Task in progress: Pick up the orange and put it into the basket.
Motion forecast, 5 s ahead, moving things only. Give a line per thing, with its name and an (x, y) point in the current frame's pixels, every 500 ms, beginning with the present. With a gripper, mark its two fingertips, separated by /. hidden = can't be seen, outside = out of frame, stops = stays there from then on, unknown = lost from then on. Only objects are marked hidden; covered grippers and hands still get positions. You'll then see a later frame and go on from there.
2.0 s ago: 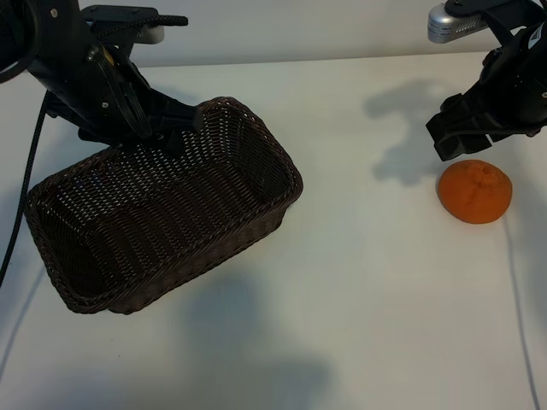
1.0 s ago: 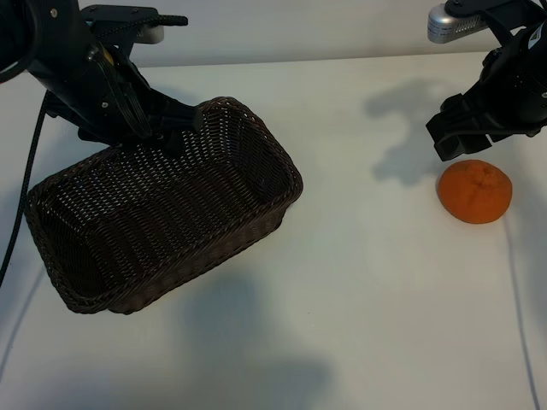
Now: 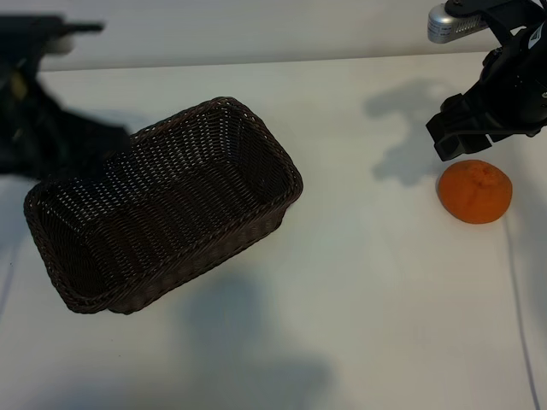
dark brown wicker basket: (164, 206) (164, 206) (164, 206) (164, 206) (166, 208) (169, 210) (187, 203) (212, 165) (246, 139) (299, 160) (304, 163)
robot's left gripper: (50, 166)/(99, 168) outside/(20, 240) (10, 256)/(52, 234) (55, 258)/(92, 238) (65, 268)/(96, 252) (62, 245)/(89, 230) (64, 206)/(86, 193) (99, 152)/(118, 139) (143, 125)/(162, 113) (199, 150)/(217, 140) (204, 158)/(221, 147)

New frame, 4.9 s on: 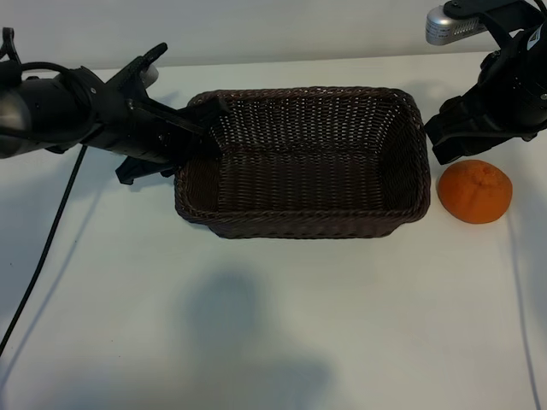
robot's left gripper: (204, 159)/(220, 147) (200, 169)/(231, 149) (184, 153)/(225, 138) (128, 117)/(174, 116) outside outside outside outside outside outside outside
robot's right gripper: (442, 155)/(482, 141) (442, 155)/(482, 141) (443, 155)/(483, 141) (444, 158)/(483, 144) (444, 158)/(483, 144) (444, 158)/(483, 144) (444, 158)/(483, 144) (443, 157)/(482, 143) (443, 156)/(482, 142) (442, 152)/(481, 137) (455, 148)/(496, 136)

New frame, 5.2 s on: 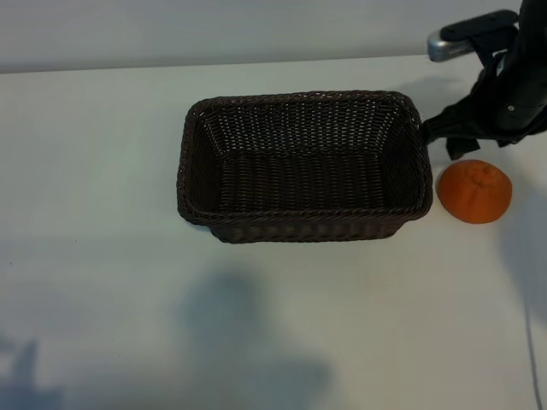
orange: (474, 191) (476, 188) (477, 185) (471, 179) (439, 162) (406, 146) (349, 171) (322, 187) (319, 191) stops
robot's right gripper: (454, 152)/(495, 141) (468, 176)/(508, 170) (470, 191)/(479, 189) (483, 161)/(490, 160) (511, 101)/(517, 100) (431, 120)/(438, 118) (329, 152)/(334, 150) (320, 188)/(325, 185) (299, 190)/(340, 172) (320, 117)/(358, 99) (478, 60)/(522, 51)

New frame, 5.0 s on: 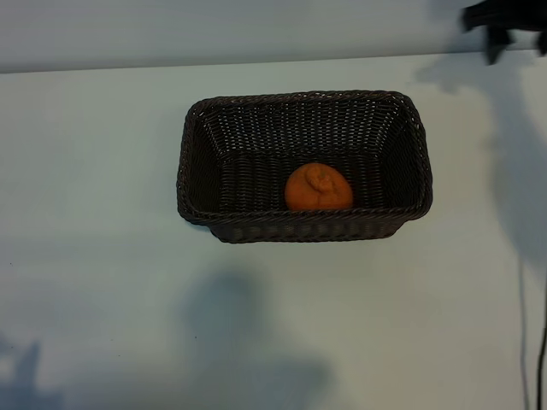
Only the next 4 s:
robot's right gripper: (491, 57)/(535, 50) outside outside outside outside outside outside outside outside

